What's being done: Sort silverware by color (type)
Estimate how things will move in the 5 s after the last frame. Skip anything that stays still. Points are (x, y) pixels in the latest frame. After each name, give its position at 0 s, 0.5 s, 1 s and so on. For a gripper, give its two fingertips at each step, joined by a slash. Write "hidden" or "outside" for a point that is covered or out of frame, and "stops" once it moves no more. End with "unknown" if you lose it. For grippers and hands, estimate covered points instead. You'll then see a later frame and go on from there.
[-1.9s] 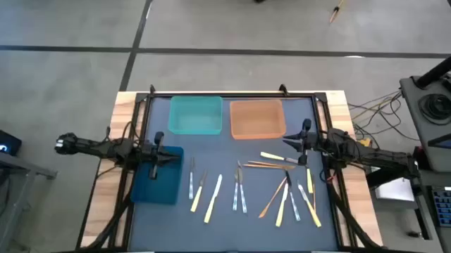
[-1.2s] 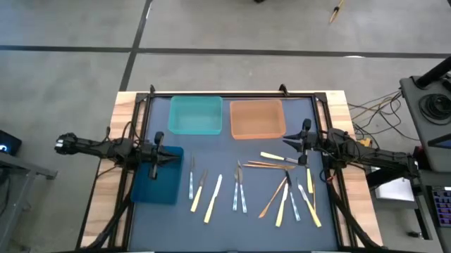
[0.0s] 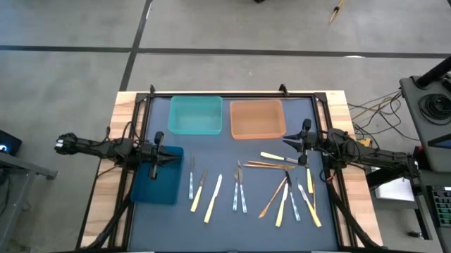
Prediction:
robot's left gripper: (179, 158)/(179, 158) (179, 158)/(179, 158) (179, 158)/(179, 158) (164, 144)/(164, 144) (159, 135)/(159, 135) (178, 137)/(178, 137) (186, 132)/(186, 132) (186, 133)/(186, 133) (183, 123)/(183, 123) stops
robot's right gripper: (281, 143)/(281, 141) (281, 143)/(281, 141) (281, 142)/(281, 140) (281, 137)/(282, 135) (281, 134)/(281, 132) (280, 130)/(281, 129) (278, 133)/(279, 132) (277, 148)/(278, 146) (278, 153)/(278, 152) (269, 150)/(269, 148) (284, 156)/(284, 154)

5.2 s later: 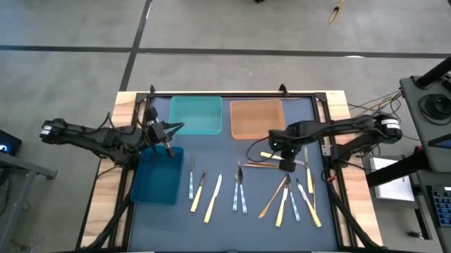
yellow-handled knife: (283, 158) (283, 158) (283, 158) (283, 158) (283, 158) (283, 158) (282, 159) (282, 159) (274, 154) (256, 146) (240, 131)
robot's right gripper: (284, 157)/(284, 155) (281, 158)/(282, 157) (280, 153)/(280, 152) (277, 157)/(279, 150) (278, 159)/(279, 152) (278, 161)/(280, 154) (278, 161)/(279, 156) (278, 159)/(278, 158) (273, 157)/(274, 156) (252, 148)/(252, 147) (233, 130)/(233, 128)

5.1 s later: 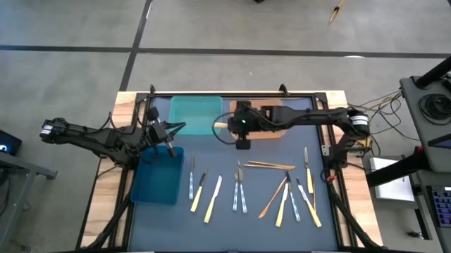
yellow-handled knife: (237, 127) (241, 113) (255, 109) (256, 109) (256, 111) (253, 111) (255, 114) (256, 118) stops
robot's right gripper: (230, 126)/(230, 125) (237, 110)/(237, 109) (250, 110)/(250, 109) (251, 109)/(251, 108) (251, 112)/(251, 111) (248, 111)/(248, 110) (250, 115)/(250, 114) (251, 119)/(251, 118) (251, 121)/(251, 120) stops

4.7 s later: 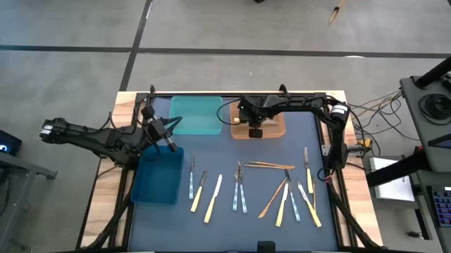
robot's left gripper: (182, 117)/(182, 117) (182, 117)/(182, 117) (193, 136)/(193, 136) (204, 153)/(204, 153) (204, 154)/(204, 154) (205, 149)/(205, 149) (207, 144)/(207, 144) (207, 140)/(207, 140) (207, 125)/(207, 125) (212, 130)/(212, 130) (215, 138)/(215, 138)
robot's right gripper: (251, 123)/(251, 120) (250, 121)/(250, 118) (245, 116)/(245, 116) (243, 136)/(243, 136) (250, 152)/(250, 152) (254, 165)/(254, 165) (271, 184)/(271, 184) (283, 200)/(283, 200) (290, 208)/(290, 208) (288, 205)/(288, 205) (298, 197)/(298, 197)

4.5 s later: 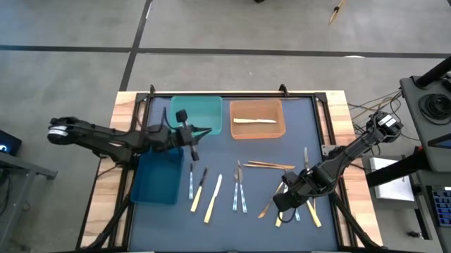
yellow-handled knife: (309, 204) (309, 204) (309, 204) (309, 204) (309, 204) (309, 204) (309, 203) (309, 202) (291, 193) (271, 184) (248, 177)
robot's left gripper: (212, 130)/(212, 130) (215, 138)/(215, 138) (214, 135)/(214, 135) (214, 133)/(214, 133) (214, 133)/(214, 133) (214, 132)/(214, 132) (214, 132)/(214, 132) (214, 132)/(214, 132) (216, 147)/(216, 147) (214, 156)/(214, 156) (211, 164)/(211, 164)
robot's right gripper: (288, 205)/(288, 205) (298, 197)/(298, 197) (301, 203)/(305, 201) (305, 204)/(310, 202) (306, 204)/(311, 202) (308, 203)/(312, 201) (307, 203)/(309, 202) (307, 201)/(308, 201) (294, 195)/(295, 195) (268, 184)/(268, 184) (244, 177)/(244, 177)

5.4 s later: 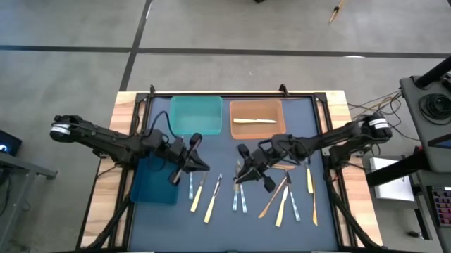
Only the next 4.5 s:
yellow-handled knife: (237, 176) (227, 182) (216, 188) (213, 187) (210, 182) (206, 179) (200, 176) (180, 174) (170, 175) (165, 178)
robot's left gripper: (209, 170)/(209, 170) (205, 179)/(205, 179) (212, 172)/(207, 180) (215, 172)/(210, 183) (216, 167)/(212, 177) (213, 172)/(213, 172) (207, 167)/(207, 167) (184, 163)/(184, 163) (173, 161)/(173, 161) (170, 163)/(170, 163)
robot's right gripper: (235, 183)/(234, 182) (219, 194)/(219, 193) (214, 192)/(214, 191) (213, 189)/(213, 189) (208, 184)/(208, 184) (207, 182)/(206, 181) (207, 179)/(202, 173) (209, 173)/(205, 167) stops

